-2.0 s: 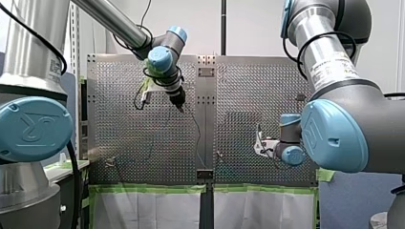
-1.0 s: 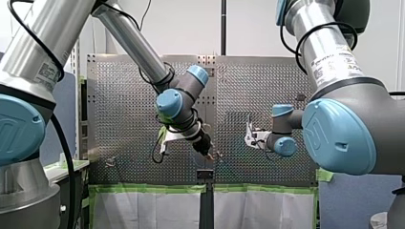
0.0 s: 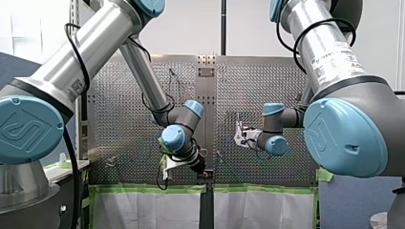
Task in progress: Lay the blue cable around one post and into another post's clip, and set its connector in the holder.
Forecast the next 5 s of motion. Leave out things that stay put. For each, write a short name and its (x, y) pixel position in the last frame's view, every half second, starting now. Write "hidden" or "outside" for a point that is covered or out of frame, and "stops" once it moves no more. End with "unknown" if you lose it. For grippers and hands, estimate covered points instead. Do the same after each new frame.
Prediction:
robot's left gripper: (203, 168) (211, 164) (215, 162) (216, 159) (214, 153) (214, 154) (212, 156) (211, 159) (207, 157) stops
robot's right gripper: (247, 133) (246, 131) (245, 130) (246, 130) (249, 133) (253, 141) (255, 151) (255, 166) (256, 175) (256, 170) (258, 168)

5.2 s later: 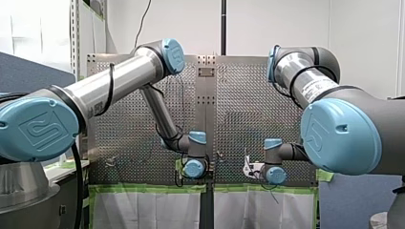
robot's left gripper: (207, 160) (209, 157) (209, 156) (208, 156) (208, 159) (207, 160) (216, 156) (219, 155) (220, 155) (219, 155) (215, 147)
robot's right gripper: (258, 167) (260, 166) (263, 161) (268, 161) stops

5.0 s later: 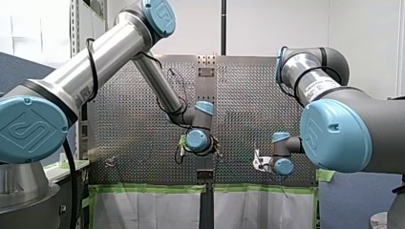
robot's left gripper: (215, 147) (202, 143) (189, 136) (184, 117) (169, 100) (161, 85) (165, 91) (168, 90) (169, 96) (165, 97) (164, 97)

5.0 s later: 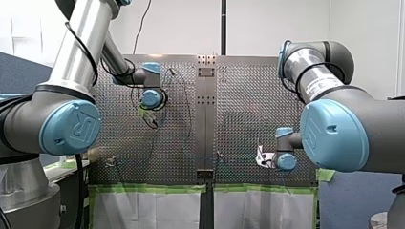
blue cable: (189, 133) (187, 132) (189, 130) (193, 128) (198, 126) (200, 124) stops
robot's right gripper: (272, 159) (267, 147) (264, 133) (273, 129) (277, 118) (289, 96) (294, 92) (299, 100) (304, 99) (303, 94) (302, 98)

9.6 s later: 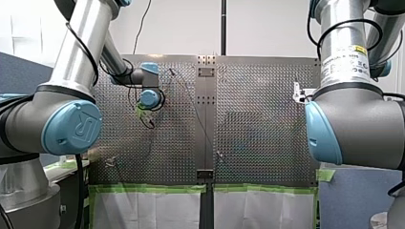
robot's left gripper: (162, 97) (164, 97) (165, 97) (164, 98) (161, 88) (163, 91) (162, 79) (161, 57) (169, 55) (170, 54) (168, 58)

